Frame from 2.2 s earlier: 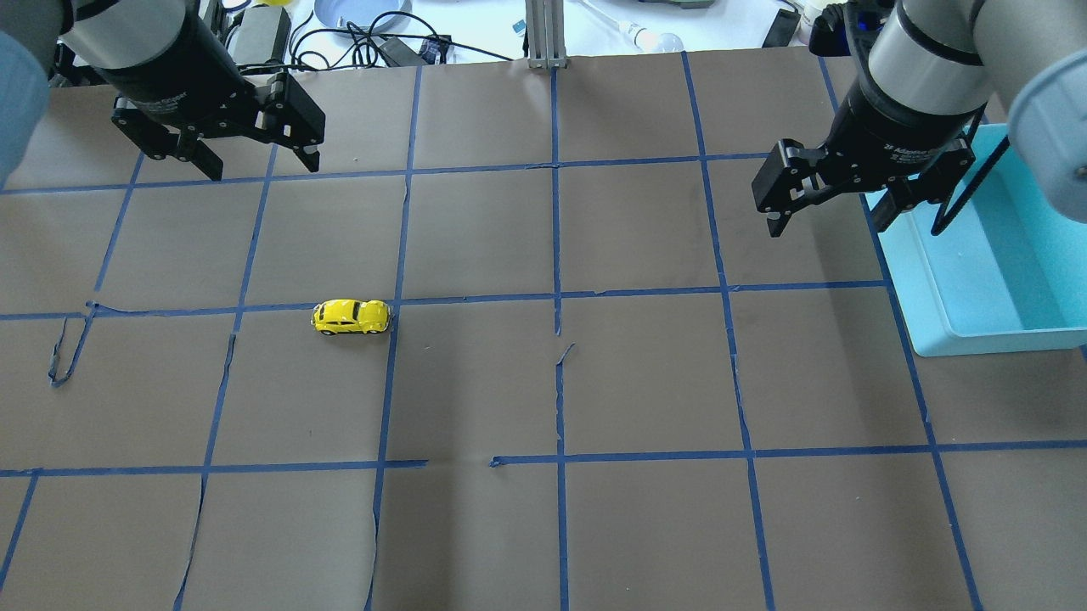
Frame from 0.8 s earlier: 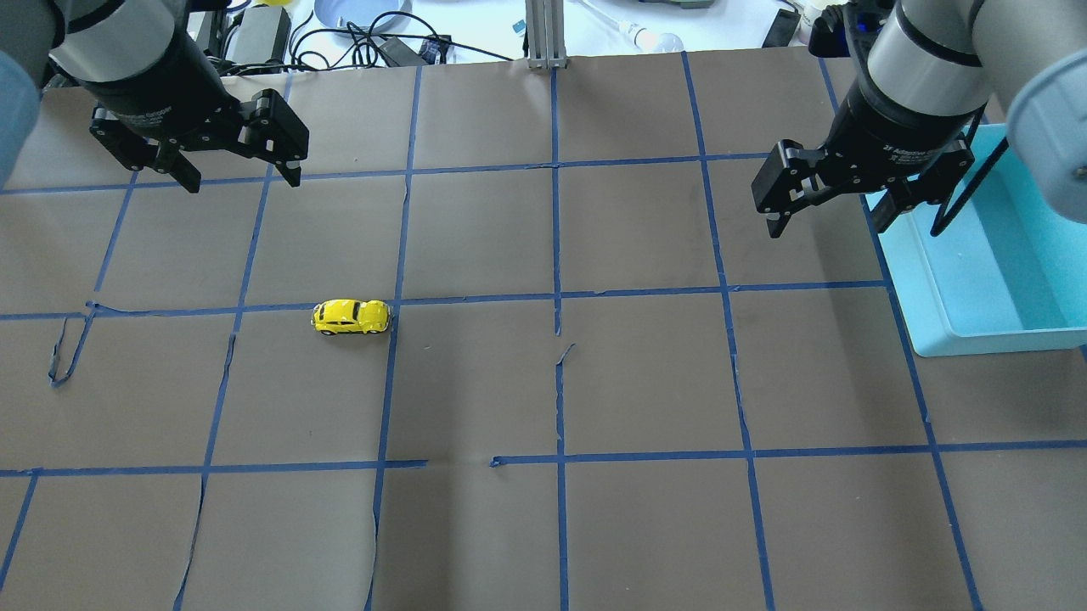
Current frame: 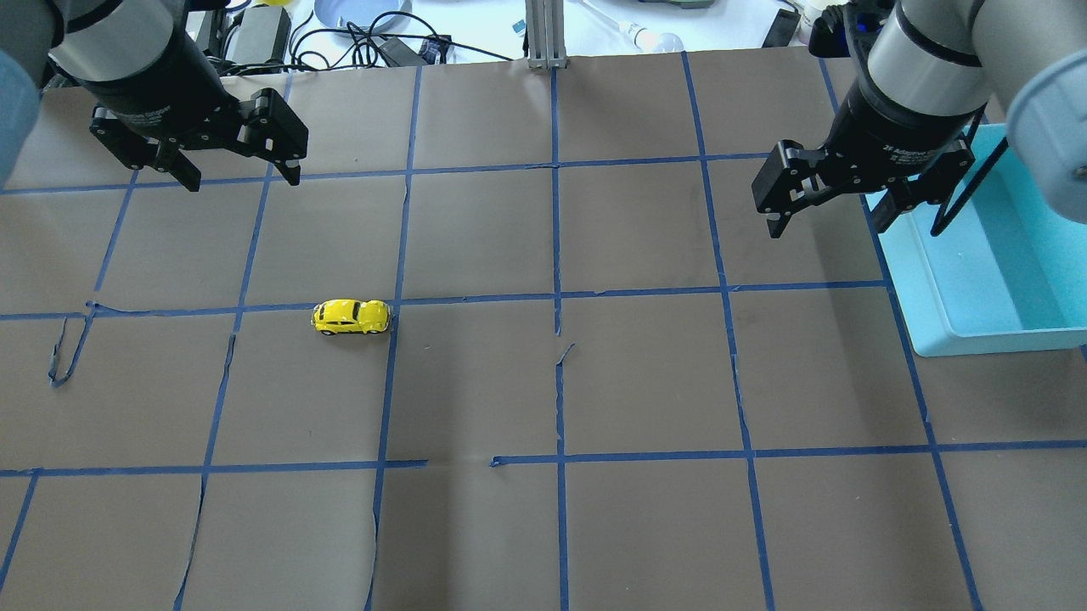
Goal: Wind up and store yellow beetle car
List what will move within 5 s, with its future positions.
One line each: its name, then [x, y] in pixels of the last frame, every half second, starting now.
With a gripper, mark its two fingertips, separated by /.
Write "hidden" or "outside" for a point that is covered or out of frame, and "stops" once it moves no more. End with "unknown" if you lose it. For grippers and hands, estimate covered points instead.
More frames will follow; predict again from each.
yellow beetle toy car: [352, 317] [352, 317] [352, 317] [352, 317] [352, 317] [352, 317] [352, 317] [352, 317] [352, 317] [344, 317] [327, 316]
robot's left gripper: [205, 182]/[296, 176] [203, 182]/[294, 176] [225, 197]/[309, 201] [265, 220]/[324, 250] [308, 255]/[336, 301] [340, 275]/[343, 328] [348, 276]/[342, 328] [346, 278]/[339, 327] [350, 286]/[344, 332] [350, 299]/[346, 326] [324, 299]/[321, 324]

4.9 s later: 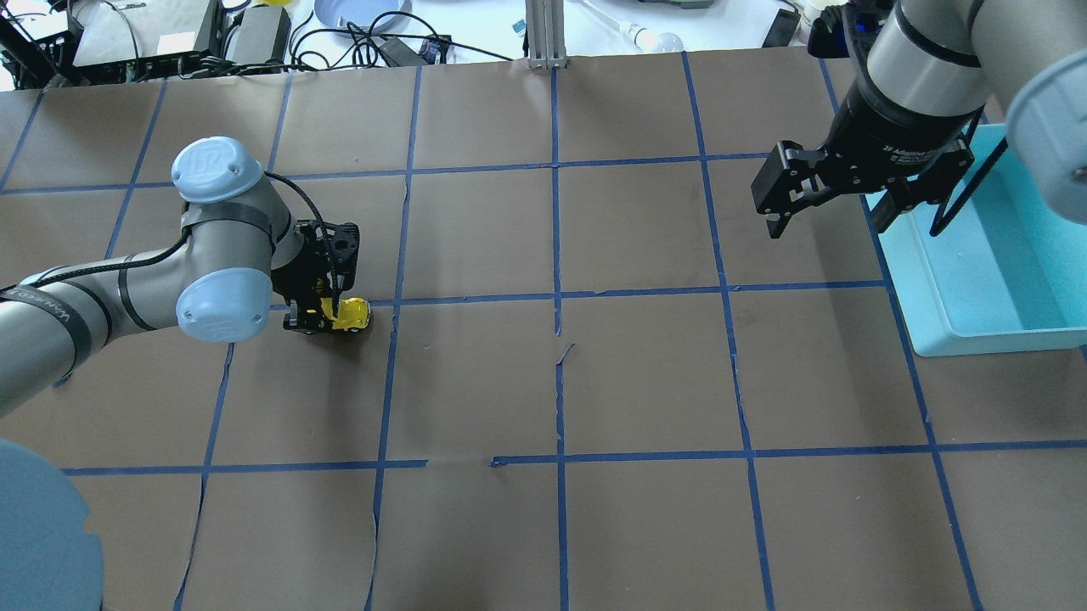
yellow beetle toy car: [333, 316] [305, 319] [282, 325] [249, 329] [215, 334] [200, 338] [206, 336] stops
robot's left gripper: [332, 299]/[328, 324] [304, 304]/[299, 328] [283, 311]/[278, 335] [250, 315]/[245, 340] [217, 321]/[211, 346] [200, 323]/[194, 348] [198, 311]/[187, 351] [196, 301]/[182, 355] [197, 303]/[183, 356] [200, 304]/[187, 354] [199, 285]/[188, 333]

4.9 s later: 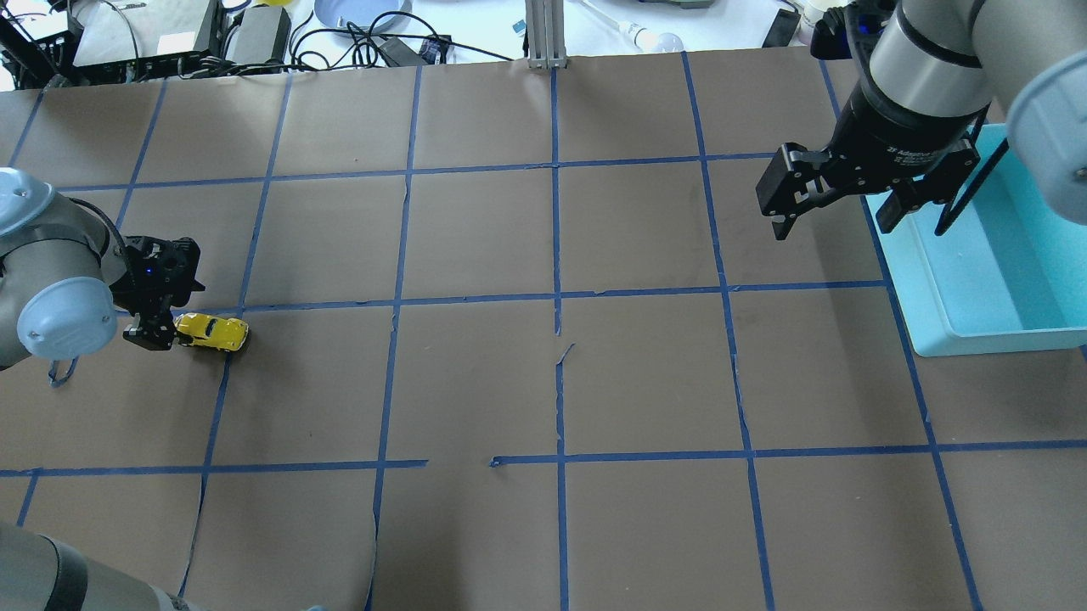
yellow beetle toy car: [211, 331] [214, 329] [216, 329] [216, 329] [216, 329] [216, 329] [217, 324] [238, 297] [286, 291] [345, 300] [369, 309]
robot's left gripper: [201, 290]/[190, 337] [195, 283]/[184, 331] [186, 304]/[175, 354] [196, 299]/[183, 349] [226, 297]/[210, 347] [223, 301]/[207, 351] [220, 306]/[207, 339] [220, 290]/[212, 316] [293, 270]/[288, 295] [349, 285]/[347, 310] [369, 300]/[368, 324]

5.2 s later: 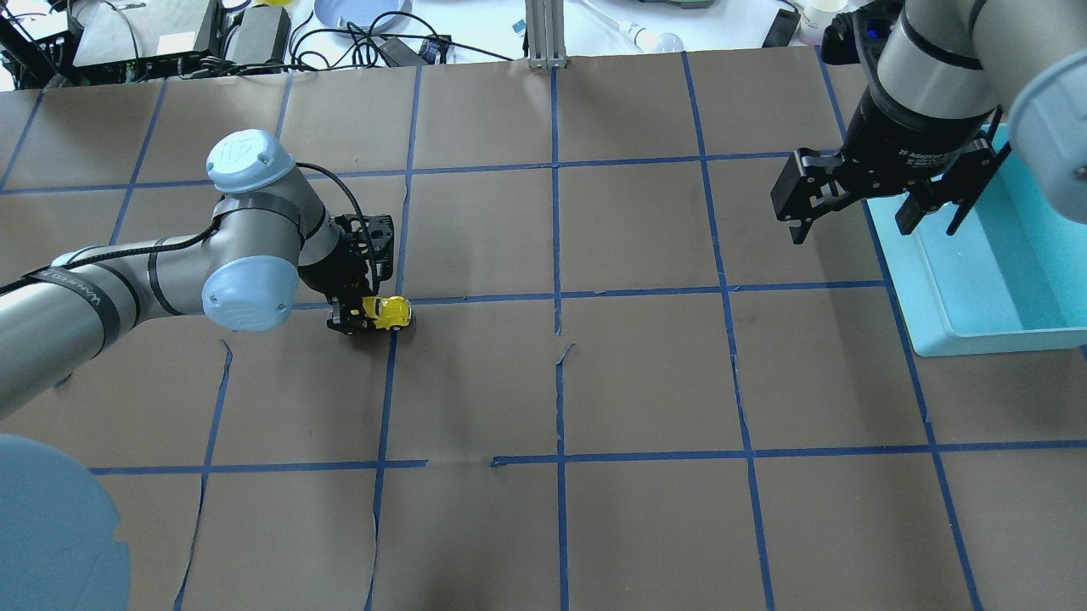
yellow beetle toy car: [374, 312] [369, 315] [358, 316] [338, 317] [318, 321] [313, 320] [349, 317] [471, 306] [620, 292] [714, 283] [744, 280]
robot's left gripper: [372, 302]/[371, 326] [370, 304]/[368, 329] [356, 305]/[354, 329] [336, 307]/[334, 332] [318, 310]/[316, 335] [304, 310]/[302, 336] [299, 292]/[295, 342] [301, 285]/[299, 336] [326, 236]/[340, 287] [325, 194]/[371, 234] [296, 191]/[370, 199]
robot's right gripper: [799, 235]/[898, 227] [799, 236]/[897, 227] [793, 234]/[891, 227] [787, 227]/[883, 221] [783, 219]/[878, 213] [784, 220]/[879, 213] [783, 220]/[878, 214] [782, 222]/[876, 216] [784, 228]/[877, 220] [785, 234]/[869, 212] [807, 238]/[863, 193]

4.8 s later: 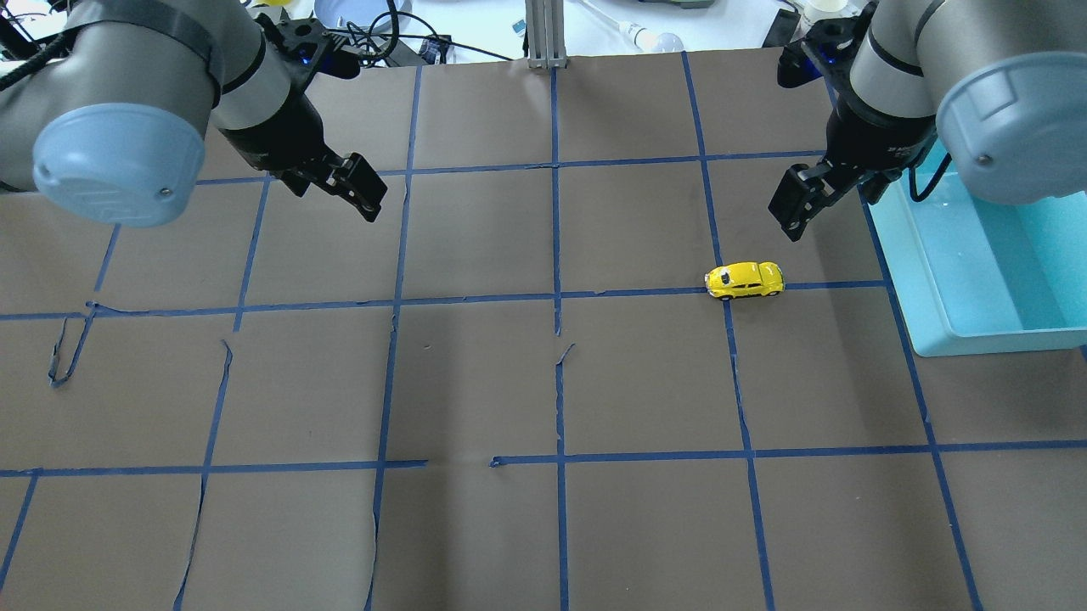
yellow beetle toy car: [744, 280] [744, 280] [744, 280] [744, 280] [744, 280] [744, 280] [748, 270] [809, 215] [891, 146] [968, 164] [970, 207]
robot's left gripper: [309, 190]/[374, 213] [270, 190]/[352, 190] [237, 185]/[323, 179] [229, 188]/[316, 182] [226, 190]/[314, 184] [212, 191]/[301, 189] stops
robot's right gripper: [793, 233]/[865, 200] [809, 241]/[845, 189] [795, 264]/[799, 205] [768, 287]/[764, 231] [755, 291]/[751, 237] [752, 298]/[747, 246] [752, 285]/[749, 259] [782, 222]/[780, 195] [890, 152]/[887, 123] [980, 178]/[972, 151] [985, 221]/[976, 196]

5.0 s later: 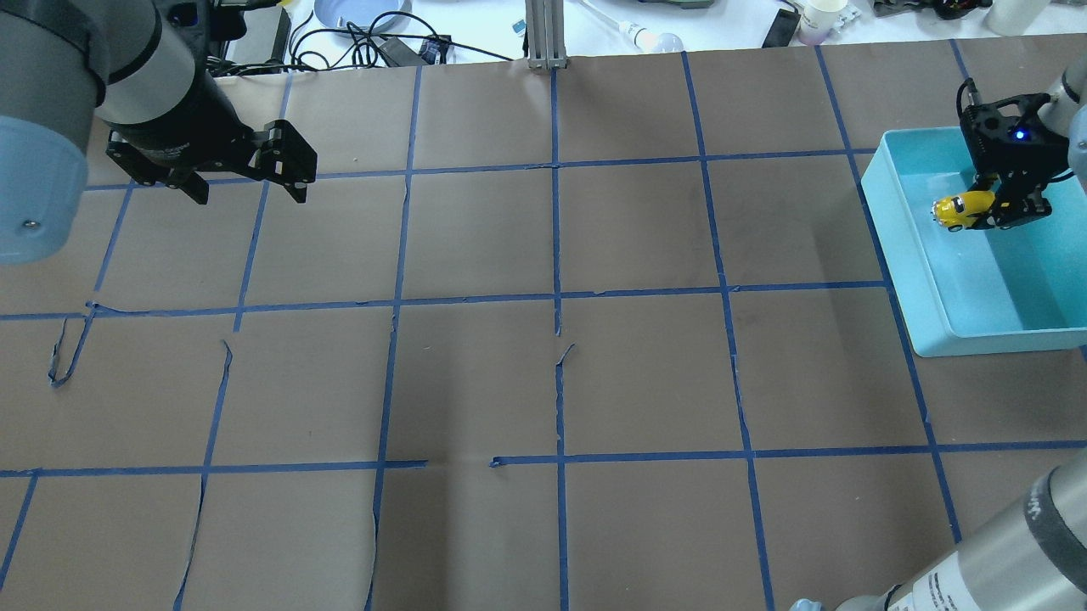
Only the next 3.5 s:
yellow beetle toy car: [970, 210] [961, 235] stops
robot's right gripper: [984, 223]/[975, 198] [977, 249]/[969, 224] [998, 241]/[988, 188] [1037, 212]/[1060, 159] [1009, 193]/[1083, 171] [882, 161]/[972, 159] [790, 168]/[883, 170] [782, 183]/[875, 185]

